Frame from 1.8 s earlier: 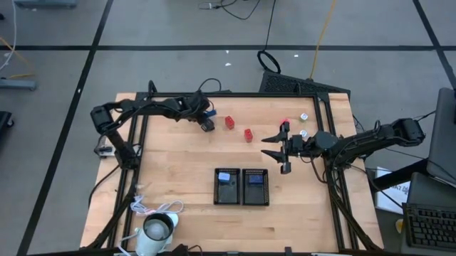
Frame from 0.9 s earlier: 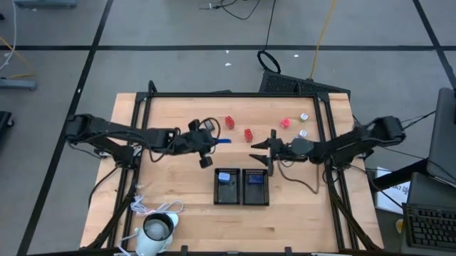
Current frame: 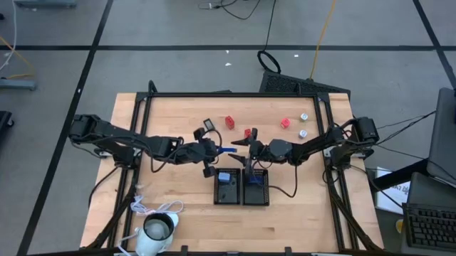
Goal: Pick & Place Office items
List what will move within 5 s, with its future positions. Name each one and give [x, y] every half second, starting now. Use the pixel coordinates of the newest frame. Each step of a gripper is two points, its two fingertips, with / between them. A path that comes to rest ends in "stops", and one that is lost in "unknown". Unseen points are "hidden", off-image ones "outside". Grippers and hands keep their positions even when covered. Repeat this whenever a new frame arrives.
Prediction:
blue rectangular eraser: [229, 150] [229, 152] [241, 170] [253, 188] [255, 191] [254, 181] [247, 153] [249, 135] [249, 165] [249, 178] [249, 175]
robot's left gripper: [222, 149]/[223, 152] [223, 151]/[224, 154] [219, 143]/[221, 151] [204, 131]/[207, 140] stops
robot's right gripper: [229, 153]/[231, 143] [229, 154]/[229, 152] [234, 157]/[234, 155] [254, 189]/[254, 187] [258, 191]/[258, 188] [255, 183]/[254, 181] [248, 153]/[249, 151] [249, 136]/[250, 134] [248, 171]/[247, 169] [250, 179]/[249, 177] [249, 176]/[248, 173]

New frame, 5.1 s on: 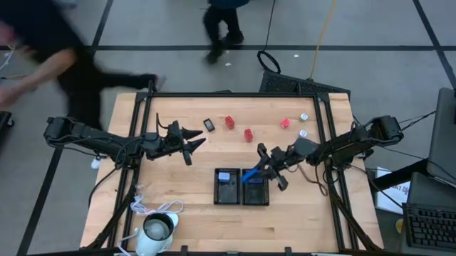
blue rectangular eraser: [249, 174] [275, 196] [301, 218] [274, 199] [252, 185] [254, 189] [255, 193] stops
robot's left gripper: [203, 132]/[206, 139] [203, 131]/[206, 139] [203, 132]/[206, 139] [203, 132]/[206, 139] [203, 131]/[207, 139] [203, 131]/[207, 139] [203, 131]/[207, 140] [203, 131]/[206, 139] [204, 126]/[210, 132] [201, 112]/[211, 119] [199, 121]/[207, 126]
robot's right gripper: [251, 175]/[249, 173] [274, 183]/[271, 181] [301, 218]/[298, 216] [262, 201]/[260, 198] [253, 185]/[253, 183] [252, 187]/[252, 182] [254, 189]/[253, 180] [265, 164]/[263, 154] [268, 158]/[267, 150] stops

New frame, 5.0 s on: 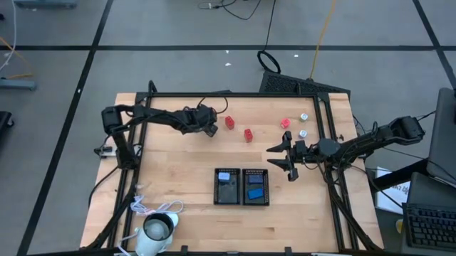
robot's left gripper: [199, 121]/[207, 126] [203, 132]/[210, 137] [206, 129]/[210, 139] [207, 131]/[209, 140] [206, 137]/[209, 146] [207, 139]/[209, 146] [207, 130]/[209, 136] [223, 136]/[224, 143] [238, 143]/[237, 149] [239, 145]/[238, 151] [239, 145]/[239, 154]
robot's right gripper: [267, 159]/[266, 150] [267, 159]/[266, 151] [267, 160]/[266, 151] [267, 159]/[266, 151] [267, 160]/[266, 152] [267, 160]/[266, 152] [266, 159]/[266, 151] [258, 150]/[259, 143] [244, 151]/[246, 145] [241, 152]/[242, 146] [241, 151]/[242, 149]

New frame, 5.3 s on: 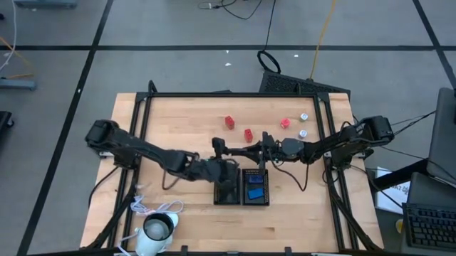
black rectangular eraser: [236, 151] [242, 168] [246, 174] [250, 180] [254, 186] stops
robot's left gripper: [238, 149]/[239, 163] [217, 136]/[218, 150] [205, 128]/[207, 142] [205, 129]/[207, 142] [205, 129]/[207, 142] [206, 129]/[207, 141] [219, 131]/[225, 141] [227, 128]/[233, 140] stops
robot's right gripper: [241, 151]/[242, 150] [245, 166]/[245, 164] [252, 186]/[251, 184] [255, 186]/[255, 183] [255, 185]/[254, 181] [249, 182]/[249, 174] [243, 164]/[244, 156] [251, 146]/[256, 138] [247, 147]/[254, 139] [242, 144]/[248, 138] [248, 136]/[252, 133]

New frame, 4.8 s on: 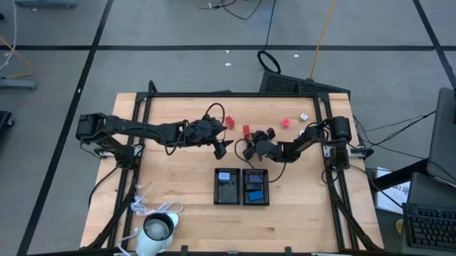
red pencil sharpener: [247, 132] [248, 129] [248, 129] [247, 129] [243, 135] [240, 149] [240, 158] [241, 158] [241, 158] [239, 158] [233, 159]
robot's left gripper: [227, 128]/[233, 140] [227, 129]/[233, 141] [227, 129]/[233, 141] [227, 129]/[233, 141] [225, 132]/[231, 143] [230, 138]/[234, 151] [238, 150]/[238, 164] [243, 153]/[242, 166] [242, 155]/[242, 160] [240, 152]/[239, 157] [231, 158]/[231, 158]
robot's right gripper: [245, 138]/[250, 134] [248, 136]/[254, 132] [244, 136]/[253, 130] [243, 133]/[250, 128] [241, 137]/[243, 134] [239, 152]/[239, 148] [239, 163]/[238, 159] [239, 164]/[239, 159] [239, 164]/[239, 159] [238, 163]/[238, 158] [239, 165]/[239, 154]

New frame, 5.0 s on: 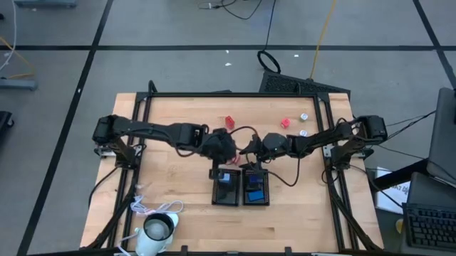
blue rectangular eraser: [256, 196] [256, 196] [256, 196] [262, 203] stops
red pencil sharpener: [233, 159] [233, 158] [232, 159] [232, 159] [241, 138] [246, 136] [247, 138] [239, 139] [229, 141] [222, 142] hidden
robot's left gripper: [231, 158]/[231, 158] [229, 154]/[229, 155] [229, 152]/[229, 153] [229, 152]/[229, 153] [229, 147]/[229, 148] [233, 135]/[238, 145] [241, 131]/[248, 142] [243, 130]/[248, 138] [239, 127]/[241, 132] [217, 165]/[217, 172] [220, 182]/[219, 188]
robot's right gripper: [239, 165]/[239, 154] [238, 154]/[241, 144] [233, 163]/[234, 153] [235, 161]/[237, 154] [243, 143]/[246, 134] [248, 139]/[252, 131] [246, 141]/[250, 133] [247, 140]/[252, 131] [249, 140]/[256, 129] [257, 138]/[264, 126] [263, 135]/[270, 124]

